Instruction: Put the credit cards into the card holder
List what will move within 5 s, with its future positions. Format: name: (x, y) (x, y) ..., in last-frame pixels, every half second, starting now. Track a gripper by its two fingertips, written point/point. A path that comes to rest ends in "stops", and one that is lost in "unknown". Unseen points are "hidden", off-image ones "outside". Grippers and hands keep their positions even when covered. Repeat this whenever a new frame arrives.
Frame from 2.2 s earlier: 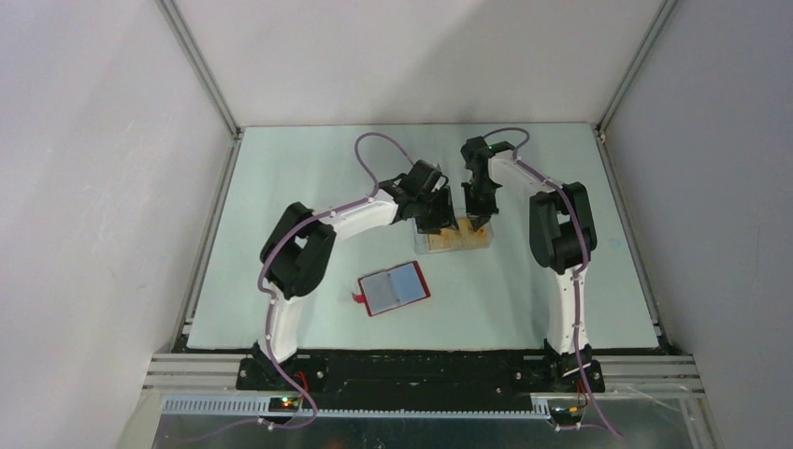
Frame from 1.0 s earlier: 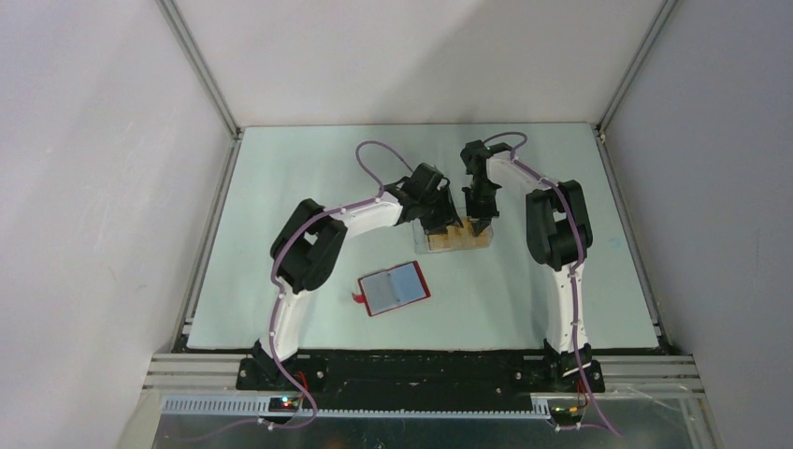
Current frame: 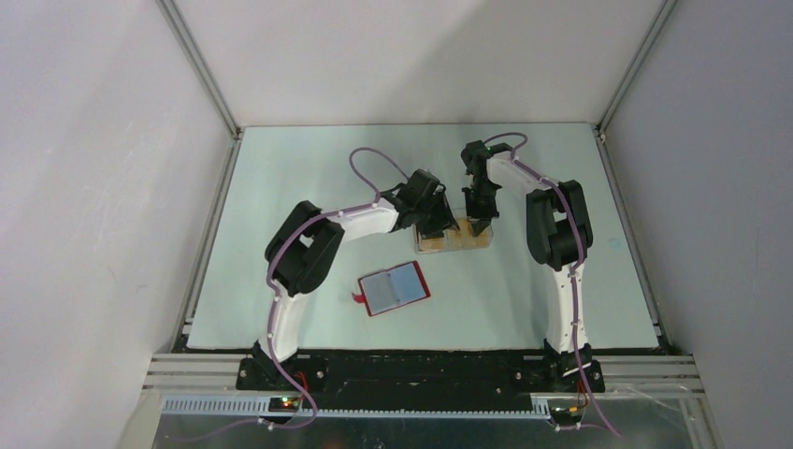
orange credit card: (451, 233) (451, 233) (452, 232) (454, 231) (454, 231) (454, 231) (454, 231) (461, 227) (468, 223) stops
robot's left gripper: (443, 234)/(458, 228) (445, 232)/(459, 226) (450, 230)/(464, 224) (451, 230)/(460, 226) (446, 235)/(461, 229) (453, 234)/(461, 231) (454, 232)/(457, 231) (461, 228)/(462, 228) (470, 226)/(471, 225) stops
robot's right gripper: (476, 236)/(476, 236) (476, 236)/(476, 236) (476, 236)/(476, 236) (476, 236)/(476, 236) (476, 236)/(476, 236) (476, 237)/(476, 237) (476, 237)/(476, 237) (478, 234)/(478, 234) (483, 220)/(483, 220) (488, 216)/(488, 216) (490, 215)/(490, 215)

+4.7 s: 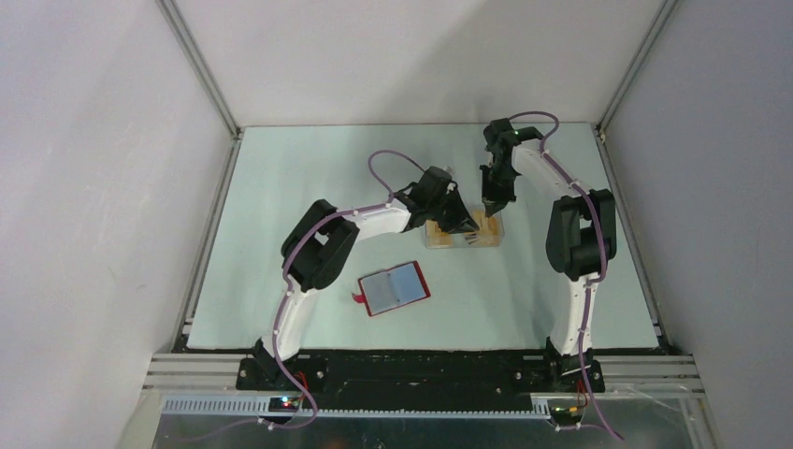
orange credit card: (473, 222) (471, 220) (461, 212) (454, 211) (455, 212) (456, 213) (454, 211) (452, 207) (452, 207) (456, 208) (470, 206)
orange credit card: (472, 222) (468, 220) (459, 212) (452, 211) (453, 212) (453, 213) (451, 210) (449, 207) (447, 207) (447, 211) (442, 214)
robot's left gripper: (477, 229)/(478, 228) (467, 223)/(467, 223) (453, 214)/(453, 214) (447, 215)/(447, 215) (449, 217)/(449, 217) (448, 218)/(448, 218) (446, 214)/(446, 214) (442, 209)/(442, 209) (441, 210)/(441, 210) (439, 217)/(439, 217) (433, 219)/(433, 219)
robot's right gripper: (489, 215)/(489, 215) (488, 212)/(490, 212) (480, 210)/(497, 216) (470, 205)/(481, 215) (461, 217)/(469, 225) (467, 223)/(474, 234) (467, 212)/(472, 226) (458, 198)/(461, 210) (459, 201)/(459, 201) (464, 205)/(464, 205) (479, 199)/(479, 199)

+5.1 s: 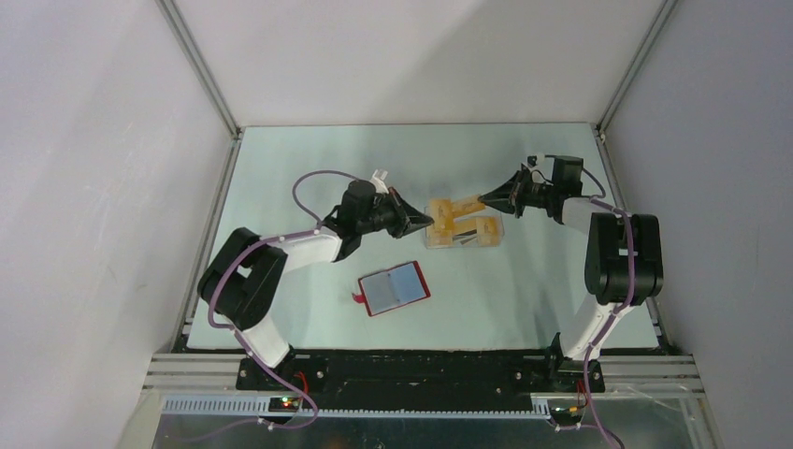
orange credit card: (470, 206) (471, 210) (475, 211) (478, 212) (478, 214) (478, 217) (475, 220) (451, 237) (422, 260) (417, 253) (400, 235)
orange credit card: (441, 215) (436, 229) (445, 231) (454, 232) (459, 234) (464, 233) (472, 228) stops
robot's left gripper: (432, 220)/(432, 220) (424, 233)/(424, 233) (434, 223)/(434, 223) (446, 233)/(446, 233) (449, 234)/(449, 234) (451, 238)/(454, 235) (436, 230)/(448, 221) (397, 249)/(408, 242) (413, 266)/(418, 266) (418, 262)/(418, 262) (396, 232)/(396, 232)
robot's right gripper: (479, 199)/(479, 199) (483, 204)/(483, 204) (488, 205)/(488, 205) (492, 204)/(492, 204) (492, 206)/(492, 206) (492, 208)/(492, 208) (492, 209)/(492, 209) (451, 231)/(451, 231) (423, 243)/(423, 243) (422, 239)/(429, 241) (409, 214)/(415, 222)

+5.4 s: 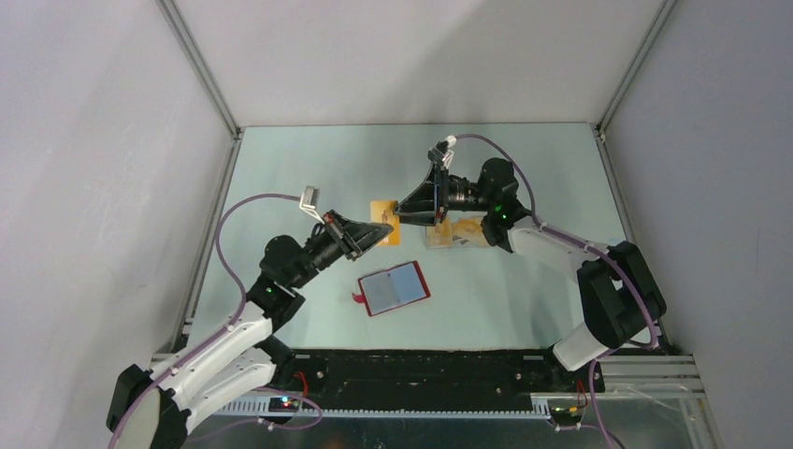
orange credit card: (385, 222) (398, 222) (423, 224) (412, 265) (405, 284) (401, 289) (399, 287) (403, 281) (401, 288) (398, 286) (393, 284)
robot's left gripper: (391, 226)/(391, 226) (392, 224)/(393, 223) (382, 261)/(394, 251) (359, 292)/(371, 286) (360, 295)/(366, 293) stops
robot's right gripper: (393, 211)/(393, 217) (388, 219)/(388, 219) (423, 223)/(423, 223) (411, 280)/(411, 280) (406, 283)/(406, 283) (401, 286)/(401, 286) (396, 284)/(396, 284) (409, 278)/(409, 278) (402, 287)/(402, 287) (400, 285)/(400, 285) (395, 279)/(395, 279)

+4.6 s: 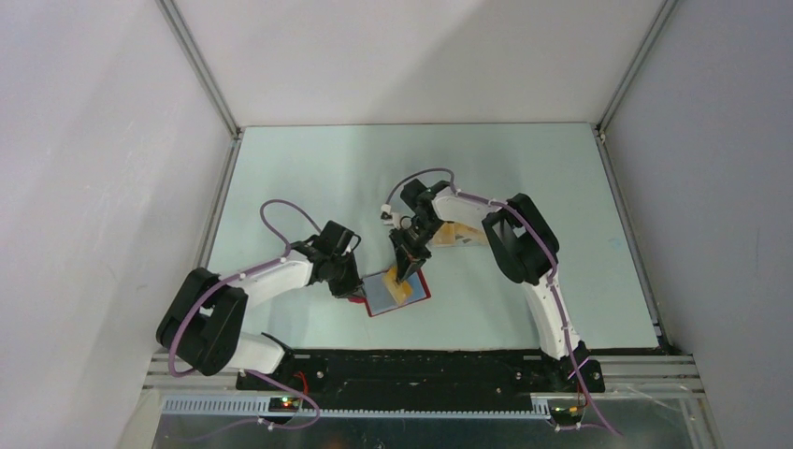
red card holder: (394, 288) (395, 287) (394, 287) (392, 288) (391, 290) (390, 292) (391, 292) (392, 293) (392, 293) (382, 295) (377, 296)
orange credit card: (396, 284) (392, 284) (387, 287) (383, 291) (380, 294) (381, 295) (381, 295) (382, 295) (382, 295) (371, 297) (366, 298)
robot's left gripper: (364, 295)/(364, 295) (364, 295)/(364, 295) (364, 295)/(364, 295) (363, 295)/(363, 295) (354, 287)/(359, 286) (350, 264)/(364, 262) (346, 268)/(361, 265) (361, 273)/(376, 271) (349, 271)/(366, 269) (347, 289)/(360, 286) (353, 290)/(359, 289)
robot's right gripper: (399, 282)/(399, 282) (395, 282)/(395, 282) (382, 288)/(394, 287) (368, 294)/(389, 291) (364, 299)/(388, 293) (373, 293)/(399, 288) (365, 299)/(389, 296) (386, 302)/(413, 300) (396, 292)/(421, 291) (406, 294)/(406, 294) (401, 289)/(401, 289)

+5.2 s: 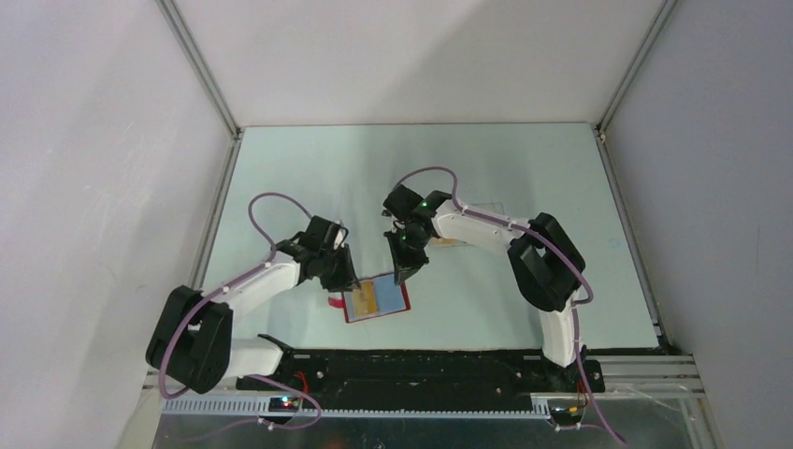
red card holder: (375, 296) (375, 296) (375, 296) (380, 297) (382, 297) (383, 296) (382, 296) (382, 296) (375, 290) (368, 284) (367, 283)
robot's left gripper: (353, 288)/(359, 286) (340, 290)/(349, 288) (341, 301)/(343, 300) (348, 299)/(348, 299) (350, 298)/(350, 298) (350, 296)/(350, 296) (344, 267)/(360, 266) (359, 274)/(373, 272) (358, 282)/(370, 279) (350, 306)/(360, 300) (366, 299)/(375, 292)
robot's right gripper: (397, 283)/(397, 283) (392, 284)/(402, 283) (392, 291)/(396, 291) (386, 290)/(387, 290) (405, 286)/(405, 286) (401, 287)/(421, 280) (406, 296)/(426, 294) (386, 317)/(404, 320) (376, 313)/(395, 317) (365, 261)/(383, 266) (366, 241)/(387, 244)

